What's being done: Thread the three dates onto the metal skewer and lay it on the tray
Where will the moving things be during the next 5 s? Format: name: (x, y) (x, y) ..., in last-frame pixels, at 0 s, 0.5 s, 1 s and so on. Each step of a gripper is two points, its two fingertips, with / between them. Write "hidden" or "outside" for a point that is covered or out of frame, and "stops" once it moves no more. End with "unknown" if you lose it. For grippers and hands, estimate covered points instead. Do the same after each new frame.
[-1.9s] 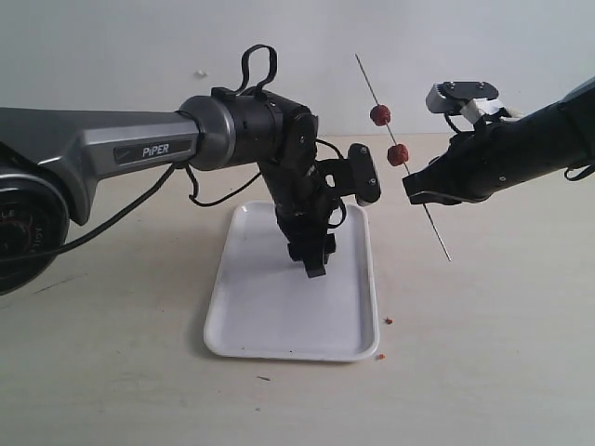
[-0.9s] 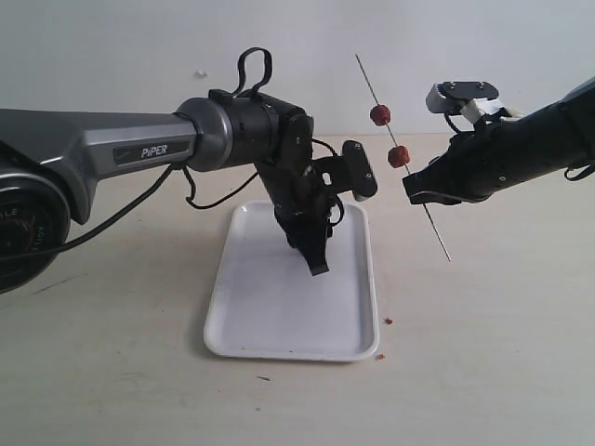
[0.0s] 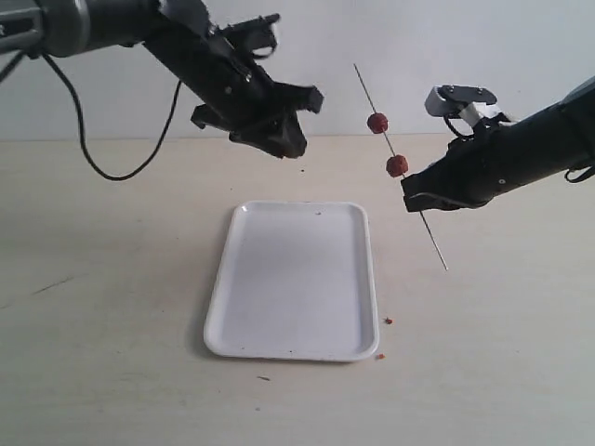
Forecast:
thin metal skewer: (400, 167) (380, 197) (364, 212) (355, 205) (352, 196) (350, 192) (349, 188) (339, 170) (336, 161) (340, 165) (311, 204)
red date: (397, 166) (377, 198) (361, 216) (354, 209) (351, 201) (349, 195) (347, 189) (336, 167) (333, 158) (341, 171) (312, 211)
red date: (377, 124) (346, 155) (324, 171) (318, 161) (316, 151) (315, 144) (313, 137) (313, 127) (316, 121) (323, 133) (296, 175)
red date: hidden hidden (271, 96) (269, 91) (271, 87) (279, 88) (286, 89) (302, 103) (311, 105) (318, 115) (292, 158)
robot's left gripper: (285, 154)/(306, 152) (266, 100)/(282, 85) (267, 109)/(283, 94) (263, 98)/(279, 81) (264, 97)/(280, 79) (268, 97)/(284, 80) (283, 101)/(299, 84) (304, 118)/(322, 101) (299, 122)/(329, 97) (295, 99)/(324, 78) (257, 24)/(258, 24)
robot's right gripper: (406, 204)/(408, 204) (384, 249)/(385, 248) (386, 257)/(387, 256) (375, 250)/(375, 250) (368, 245)/(369, 245) (369, 245)/(370, 245) (361, 221)/(362, 221) (337, 192)/(337, 192) (339, 186)/(340, 186) (346, 190)/(347, 190) (325, 237)/(326, 237)

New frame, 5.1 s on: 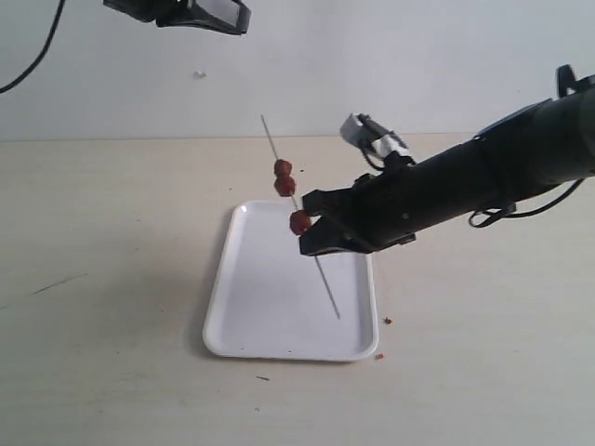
thin metal skewer: (300, 216) (284, 230) (290, 268) (281, 275) stops
red date: (300, 222) (284, 229) (290, 269) (281, 275) stops
red date: (285, 186) (286, 197) (293, 240) (284, 244) stops
red date: (283, 169) (290, 184) (296, 227) (286, 230) stops
robot's left gripper: (242, 28)/(243, 28) (117, 60)/(118, 61) (96, 45)/(97, 45) (79, 37)/(80, 37) outside outside outside outside stops
robot's right gripper: (298, 247)/(300, 248) (272, 256)/(274, 257) (279, 294)/(280, 294) (266, 291)/(294, 302) (271, 233)/(289, 234) (330, 132)/(330, 132) (394, 123)/(394, 123) (458, 118)/(458, 118) outside outside outside

